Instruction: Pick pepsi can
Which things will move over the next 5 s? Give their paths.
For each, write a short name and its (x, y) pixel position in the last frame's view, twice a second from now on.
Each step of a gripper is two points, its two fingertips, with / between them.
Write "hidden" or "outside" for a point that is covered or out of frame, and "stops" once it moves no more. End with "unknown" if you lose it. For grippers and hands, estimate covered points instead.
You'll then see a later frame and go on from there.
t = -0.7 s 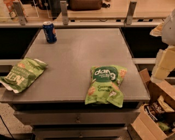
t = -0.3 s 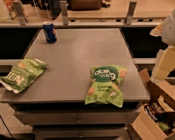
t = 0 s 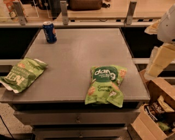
robot gripper: (148, 78)/(145, 31) (118, 65)/(115, 24) (87, 58)/(85, 19) (86, 59)/(85, 20) (82, 54)/(84, 18) (78, 48)/(84, 17) (73, 43)/(82, 18) (69, 44)/(79, 23) (65, 44)/(76, 25) (62, 45)/(72, 26) (58, 46)/(68, 27)

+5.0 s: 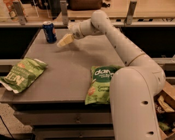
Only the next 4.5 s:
blue pepsi can: (50, 33) (50, 33) (50, 33) (50, 33) (50, 33) (47, 33) (45, 33) (44, 32) (44, 30) (44, 27)
robot gripper: (58, 46)/(68, 27) (55, 47)/(64, 27) (51, 46)/(60, 26) (47, 44)/(57, 24) (45, 43)/(54, 26) (45, 40)/(50, 29) (44, 39)/(48, 31) (43, 38)/(47, 29) (42, 36)/(46, 27) (42, 33)/(46, 24)

